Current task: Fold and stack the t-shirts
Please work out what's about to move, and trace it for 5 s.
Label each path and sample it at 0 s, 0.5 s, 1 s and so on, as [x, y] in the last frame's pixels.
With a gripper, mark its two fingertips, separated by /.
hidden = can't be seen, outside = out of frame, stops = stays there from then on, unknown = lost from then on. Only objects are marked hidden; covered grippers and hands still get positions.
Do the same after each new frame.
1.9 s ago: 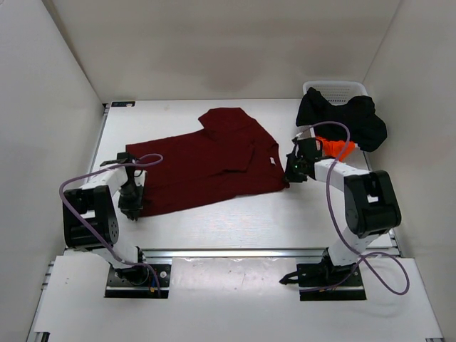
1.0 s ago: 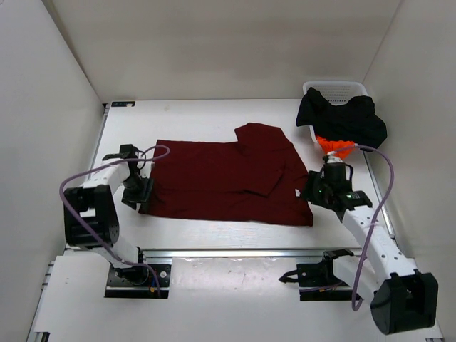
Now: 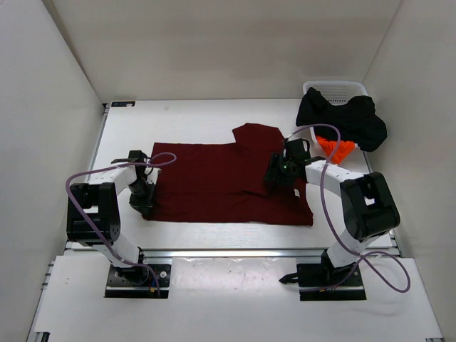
dark red t-shirt: [232, 180] [232, 179] [231, 179] [230, 179] [231, 179] [232, 181] [233, 184] [234, 188] [235, 192] stops
robot's left gripper: [147, 215]/[148, 215] [147, 213]/[147, 213] [147, 213]/[147, 213] [146, 213]/[147, 213] [141, 211]/[150, 212] [151, 216]/[151, 216] [149, 208]/[149, 208] [142, 225]/[151, 228] [125, 185]/[148, 190] [152, 159]/[171, 160] [159, 157]/[175, 158]
robot's right gripper: [264, 180]/[276, 183] [263, 178]/[274, 181] [247, 164]/[257, 167] [251, 155]/[263, 158] [300, 211]/[315, 218] [303, 216]/[305, 217] [310, 221]/[312, 223] [306, 222]/[316, 229] [265, 148]/[280, 148] [254, 132]/[268, 132] [261, 139]/[274, 139]

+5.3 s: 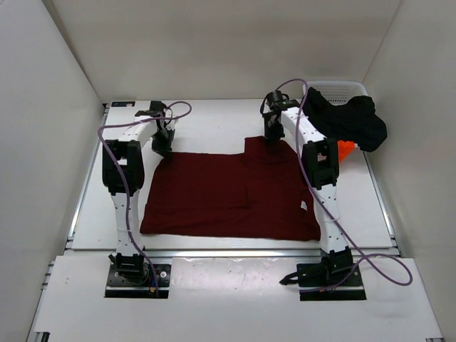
dark red t-shirt: [235, 192] [232, 198] [231, 209] stops
robot's left gripper: [169, 158]/[169, 158] [160, 165]/[160, 165] [156, 178]/[156, 178] [161, 194]/[161, 194] [142, 183]/[154, 199] [153, 199]/[159, 202] [143, 203]/[152, 200] [149, 212]/[159, 207] [150, 211]/[159, 206] [156, 208]/[156, 208] [155, 205]/[155, 205]
robot's right gripper: [268, 144]/[270, 144] [277, 154]/[280, 154] [283, 195]/[285, 195] [280, 199]/[282, 199] [281, 209]/[286, 208] [279, 196]/[286, 196] [279, 196]/[285, 195] [277, 195]/[284, 195] [277, 196]/[283, 196] [275, 190]/[284, 190] [273, 197]/[283, 196]

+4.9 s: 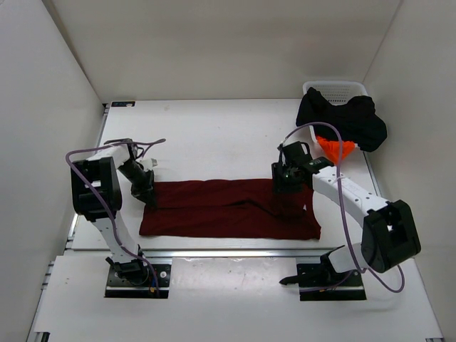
robot's left gripper: [155, 206]/[156, 206] [154, 199]/[154, 199] [151, 152]/[151, 152] [150, 181]/[150, 181] [148, 196]/[148, 196] [133, 189]/[152, 196] stops
robot's right gripper: [274, 193]/[284, 192] [276, 203]/[278, 203] [278, 155]/[280, 155] [279, 191]/[281, 190] [276, 201]/[279, 201] [276, 200]/[285, 199] [258, 190]/[269, 188] [258, 198]/[260, 197] [252, 221]/[257, 217] [257, 201]/[268, 195] [270, 196]/[281, 195]

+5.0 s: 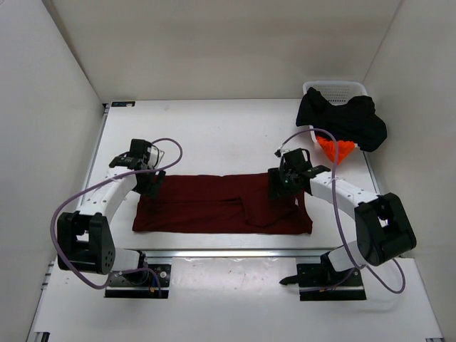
dark red t-shirt: [224, 203] [224, 203] [224, 203] [224, 203] [215, 198] [198, 182] [196, 182] [195, 182] [196, 182] [210, 169] [219, 161]
robot's left gripper: [130, 188]/[150, 196] [130, 189]/[150, 196] [124, 177]/[145, 185] [140, 178]/[155, 184] [141, 190]/[141, 190] [132, 209]/[134, 209] [124, 212]/[136, 215] [124, 194]/[138, 197] [129, 195]/[144, 198] [134, 200]/[148, 204] [154, 195]/[165, 201]
robot's right gripper: [269, 195]/[282, 194] [285, 219]/[286, 219] [295, 215]/[305, 218] [299, 222]/[310, 226] [292, 206]/[294, 207] [265, 142]/[270, 142] [267, 144]/[275, 145] [256, 120]/[275, 120] [236, 145]/[254, 148] [254, 148]/[261, 151] [258, 111]/[272, 115]

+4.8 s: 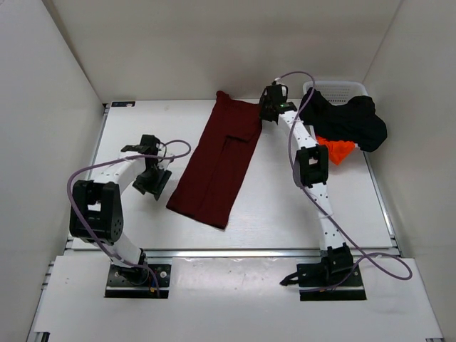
dark red t-shirt: [219, 161] [219, 161] [219, 161] [220, 162] [223, 168] [226, 172] [226, 173] [227, 170] [228, 153] [228, 146] [228, 145]
robot's left gripper: [146, 194]/[158, 199] [156, 198]/[170, 202] [162, 189]/[175, 191] [172, 199]/[181, 201] [184, 213]/[186, 213] [190, 224]/[195, 226] [188, 226]/[197, 229] [195, 228]/[195, 228] [202, 167]/[202, 167] [204, 155]/[204, 155] [190, 139]/[207, 141]
robot's right gripper: [260, 117]/[262, 117] [251, 96]/[276, 95] [247, 178]/[276, 174] [222, 214]/[242, 215] [224, 219]/[240, 222] [243, 228]/[250, 230] [242, 232]/[251, 234] [246, 223]/[248, 224] [248, 161]/[249, 162] [249, 150]/[251, 150] [253, 135]/[261, 137]

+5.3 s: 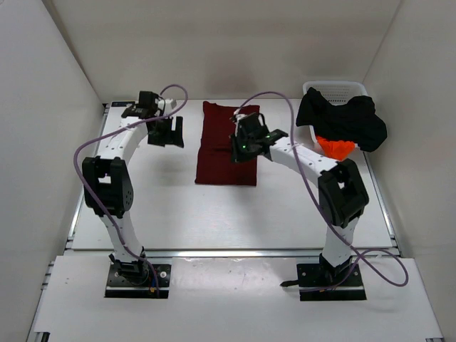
dark red t-shirt: [228, 145] [229, 135] [229, 134] [229, 134] [227, 141] [221, 168] [216, 188] [214, 180] [214, 176] stops
robot's left gripper: [166, 146]/[184, 146] [187, 179]/[203, 179] [190, 174]/[206, 173] [195, 164]/[209, 163] [205, 166]/[205, 166] [191, 200]/[191, 200] [182, 213]/[182, 213] [185, 174]/[185, 174] [188, 157]/[188, 157] [177, 149]/[191, 148] [179, 142]/[181, 143]
robot's right gripper: [232, 161]/[234, 160] [230, 133]/[232, 132] [236, 136]/[252, 132] [256, 165]/[271, 169] [254, 170]/[255, 170] [247, 197]/[249, 197] [251, 211]/[253, 211] [247, 168]/[249, 169] [247, 150]/[249, 150] [246, 145]/[250, 147] [241, 144]/[243, 144]

